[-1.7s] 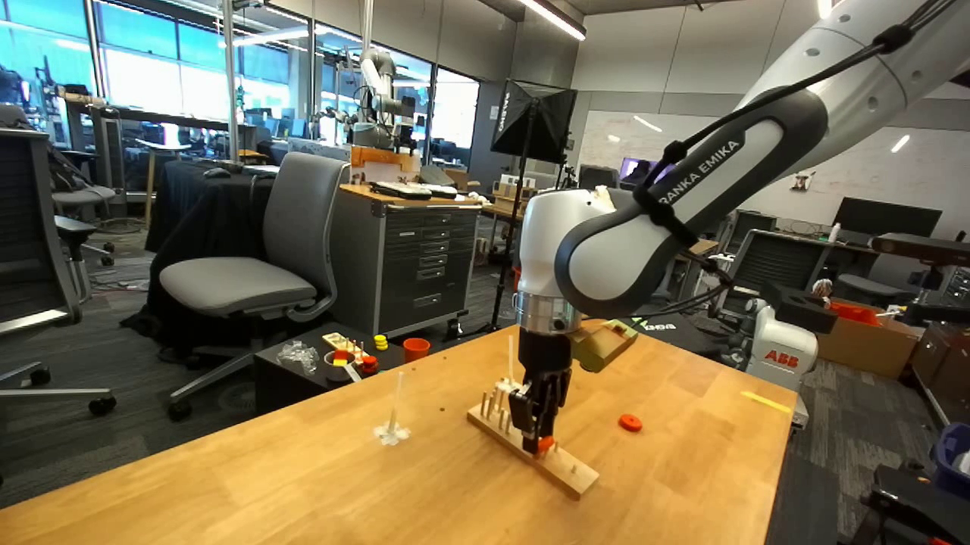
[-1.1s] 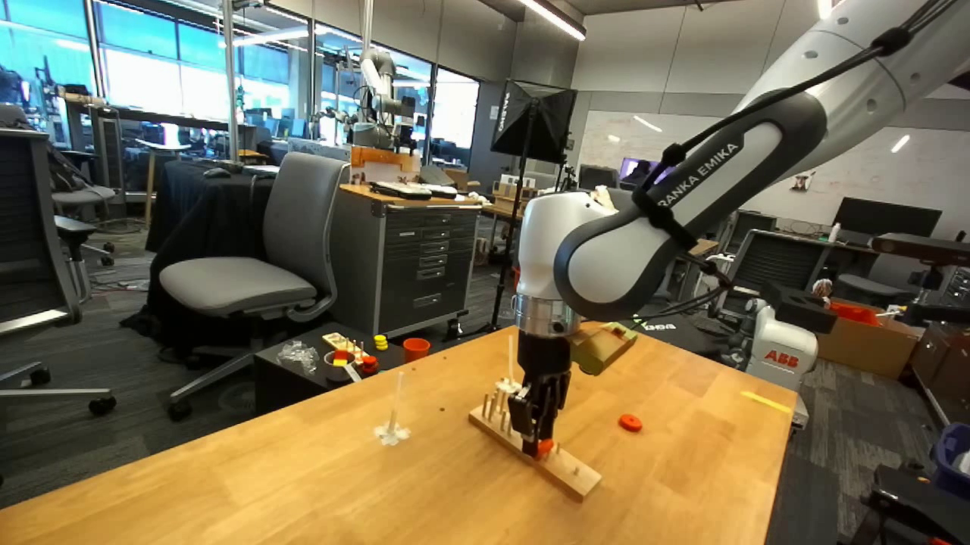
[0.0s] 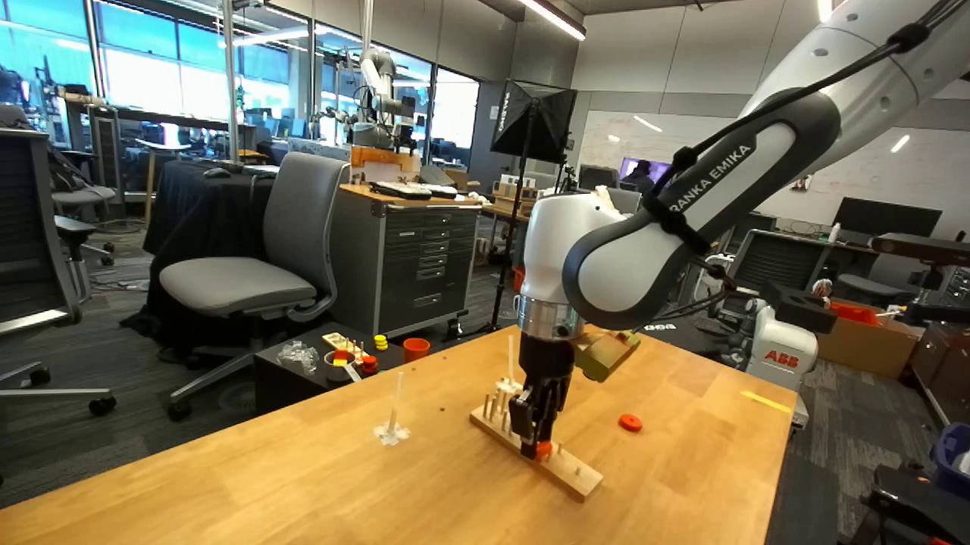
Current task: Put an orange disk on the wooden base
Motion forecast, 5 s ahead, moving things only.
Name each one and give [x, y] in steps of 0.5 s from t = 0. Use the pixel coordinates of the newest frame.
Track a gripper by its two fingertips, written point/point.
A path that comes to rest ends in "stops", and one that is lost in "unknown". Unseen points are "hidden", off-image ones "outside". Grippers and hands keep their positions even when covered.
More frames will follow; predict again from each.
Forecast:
orange disk: [538, 450] [546, 449] [555, 451] [561, 455] [567, 453] [573, 453] [576, 454] [580, 458] [582, 463] [586, 467] [591, 471]
wooden base with pegs: [535, 451] [540, 452] [547, 456] [552, 459] [552, 459] [553, 459] [556, 461] [562, 465] [566, 467] [571, 471] [574, 473]
gripper: [541, 442]/[528, 455] [547, 441]/[535, 453] [557, 445]/[545, 458] [561, 449]/[550, 463] [567, 446]/[558, 461] [572, 447]/[563, 461] [574, 447]/[565, 462] [578, 451]/[569, 467] [579, 455]/[570, 471] [581, 459]/[573, 476] [587, 462]/[580, 479]

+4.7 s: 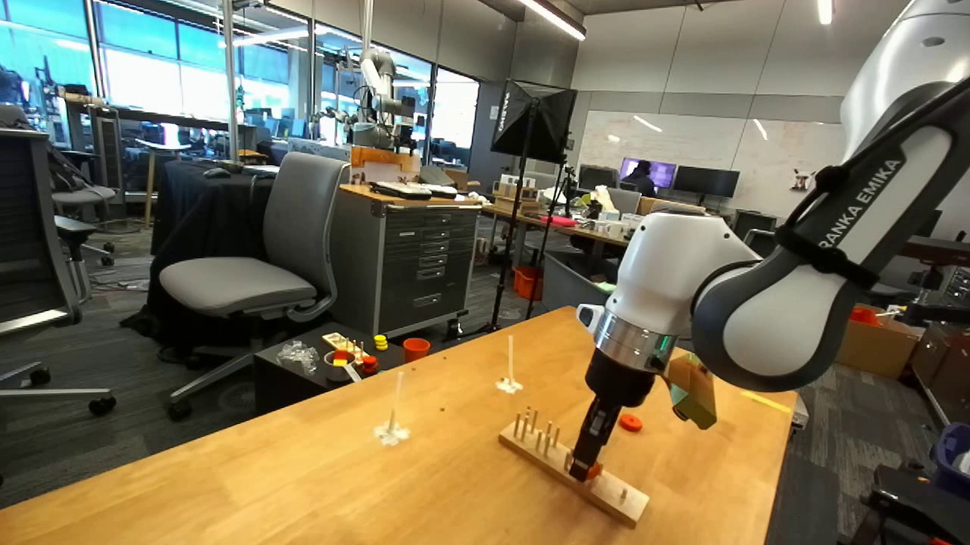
gripper: [583, 461]/[576, 477] [589, 463]/[583, 480] [596, 464]/[590, 482] [599, 464]/[593, 482] [604, 459]/[596, 488] [609, 452]/[599, 492] [608, 447]/[600, 487] [611, 454]/[605, 497] [610, 460]/[606, 506] [611, 465]/[608, 513] [616, 468]/[614, 517]

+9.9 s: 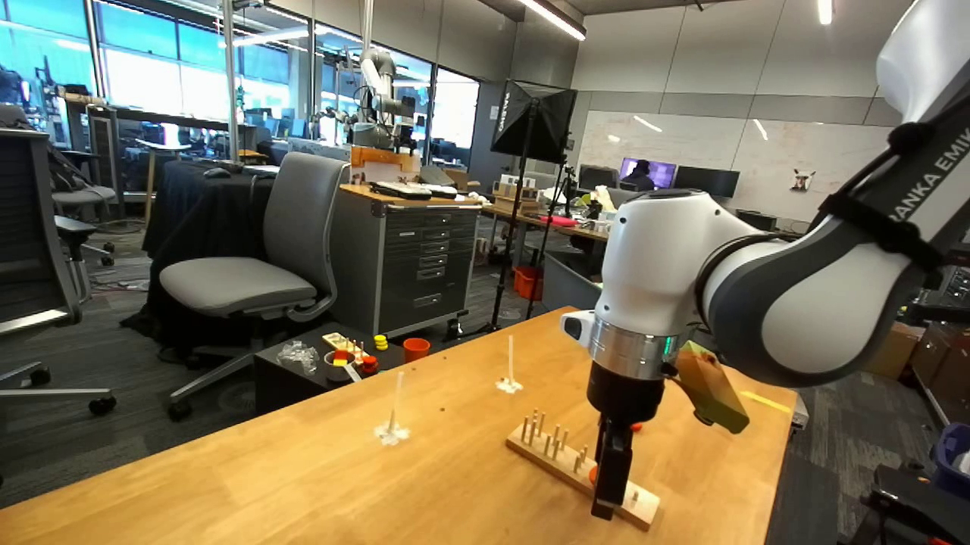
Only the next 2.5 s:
gripper: [602, 462]/[600, 514] [607, 463]/[604, 514] [612, 472]/[609, 525] [613, 474]/[611, 527] [609, 430]/[602, 472] [630, 364]/[620, 392]

